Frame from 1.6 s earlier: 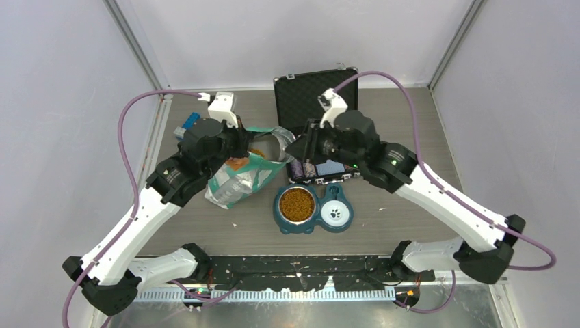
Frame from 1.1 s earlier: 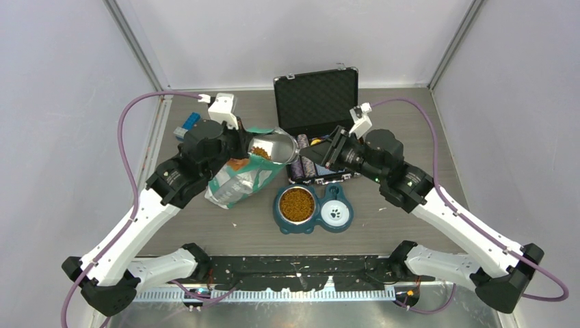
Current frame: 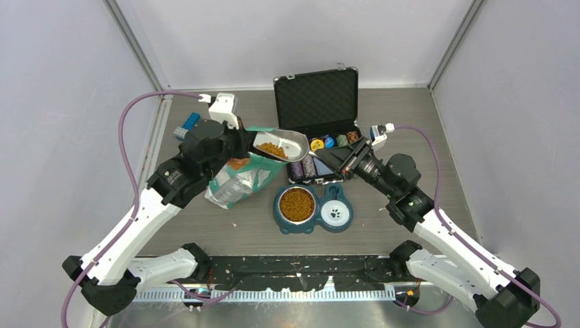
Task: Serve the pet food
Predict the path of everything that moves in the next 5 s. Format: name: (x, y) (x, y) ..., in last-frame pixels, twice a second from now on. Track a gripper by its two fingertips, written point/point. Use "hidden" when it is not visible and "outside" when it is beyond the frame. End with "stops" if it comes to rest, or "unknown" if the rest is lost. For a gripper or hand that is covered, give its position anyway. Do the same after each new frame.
metal scoop: (291, 148) (293, 147) (294, 146) (299, 146) (303, 147) (333, 157) (335, 176) (328, 192) (325, 195) stops
robot's right gripper: (318, 150)/(318, 153) (318, 151)/(317, 154) (321, 151)/(320, 153) (327, 152)/(328, 153) (328, 151)/(330, 151) (355, 162)/(356, 163) (364, 186)/(368, 187) (343, 192)/(347, 193) (340, 193)/(345, 194) (334, 192)/(340, 192) (334, 189)/(340, 188)

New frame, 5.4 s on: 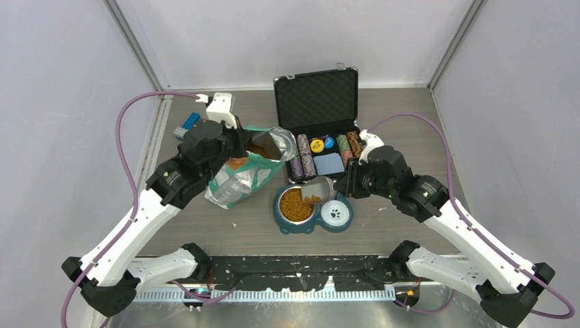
green pet food bag: (246, 168) (246, 168) (246, 168) (240, 167) (239, 167) (238, 167) (237, 168) (236, 168) (234, 167) stops
metal scoop: (324, 189) (324, 189) (322, 191) (344, 166) (387, 150) (405, 165) (397, 182) (392, 189) stops
robot's left gripper: (247, 132)/(248, 132) (246, 132)/(247, 132) (244, 132)/(245, 132) (229, 130)/(230, 130) (227, 130)/(228, 130) (225, 130)/(226, 130) (221, 131)/(222, 131) (220, 131)/(221, 131) (215, 128)/(216, 128) (207, 125)/(208, 125) (207, 123)/(208, 123)
robot's right gripper: (336, 186)/(341, 185) (334, 185)/(341, 184) (331, 187)/(337, 185) (357, 164)/(363, 166) (397, 157)/(401, 162) (409, 171)/(412, 176) (401, 182)/(409, 194) (397, 179)/(414, 199) (331, 151)/(356, 151) (260, 111)/(286, 104) (252, 137)/(271, 126)

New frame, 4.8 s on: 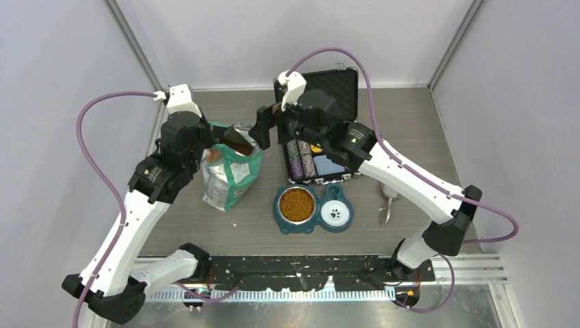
green pet food bag: (231, 166) (230, 165) (229, 164) (231, 165) (232, 166) (232, 166) (231, 166) (232, 166) (232, 166) (231, 166) (213, 163)
robot's left gripper: (206, 124)/(206, 124) (210, 124)/(210, 123) (219, 132)/(220, 132) (221, 132)/(222, 132) (185, 107)/(219, 105) (194, 106)/(222, 121) (189, 97)/(213, 115) (208, 101)/(226, 122) (219, 106)/(232, 124) (228, 114)/(229, 114) (175, 122)/(176, 122)
robot's right gripper: (250, 133)/(276, 119) (254, 130)/(254, 129) (239, 121)/(239, 121) (230, 133)/(230, 132) (233, 128)/(234, 127) (237, 129)/(237, 128) (236, 127)/(236, 127) (231, 129)/(231, 129) (232, 131)/(232, 130) (231, 130)/(238, 117) (240, 115)/(263, 99)

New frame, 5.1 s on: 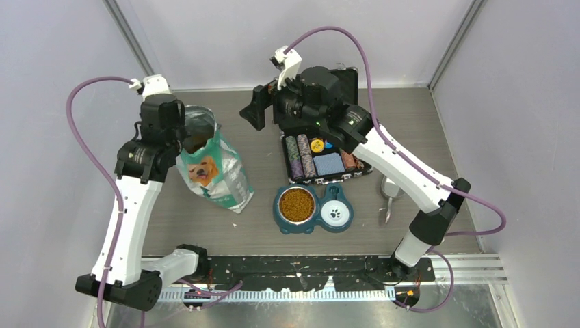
green pet food bag: (211, 162) (206, 162) (207, 162) (214, 159) (241, 154) (248, 151) (249, 152) stops
robot's left gripper: (170, 125)/(171, 125) (163, 137)/(164, 137) (162, 138)/(163, 138) (175, 134)/(176, 134) (167, 127)/(174, 125) (201, 128)/(229, 150) (217, 119)/(234, 148) (229, 128)/(231, 132) (227, 133)/(227, 134) (229, 139)/(229, 140) (230, 139)/(230, 140)
robot's right gripper: (241, 114)/(263, 99) (208, 121)/(233, 105) (204, 137)/(217, 128) (227, 127)/(227, 127) (265, 111)/(265, 110) (268, 115)/(269, 115) (265, 118)/(266, 118) (267, 118)/(268, 118) (276, 115)/(292, 93) (287, 144)/(290, 115) (269, 150)/(267, 124)

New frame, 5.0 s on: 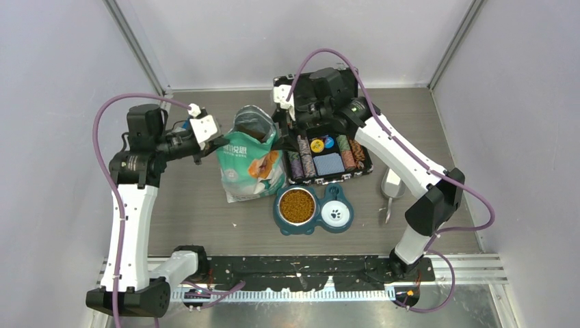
green pet food bag: (251, 156) (251, 159) (251, 162) stops
robot's left gripper: (230, 140)/(230, 141) (228, 138)/(229, 139) (211, 135)/(212, 136) (216, 147)/(217, 148) (217, 151)/(217, 152) (217, 157)/(218, 158) (217, 154)/(218, 155) (217, 154)/(217, 155) (213, 137)/(227, 170) (234, 112)/(247, 144) (252, 126)/(258, 157)
robot's right gripper: (270, 149)/(269, 124) (264, 133)/(264, 132) (275, 130)/(275, 129) (281, 142)/(281, 141) (280, 142)/(280, 135) (271, 148)/(267, 129) (270, 154)/(267, 138) (267, 142)/(267, 141) (268, 143)/(268, 143) (266, 139)/(267, 139) (268, 134)/(268, 133)

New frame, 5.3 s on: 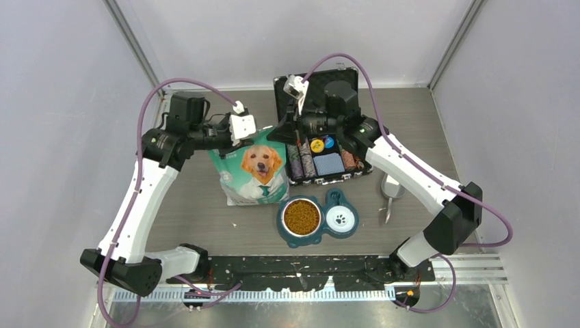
robot's right gripper: (268, 135)/(269, 135) (276, 139)/(277, 129) (276, 141)/(276, 125) (272, 142)/(274, 121) (271, 144)/(271, 129) (269, 141)/(269, 136) (269, 140)/(269, 139) (267, 138)/(268, 132) (260, 147)/(259, 138) (258, 139)/(258, 138) (265, 136)/(265, 135)

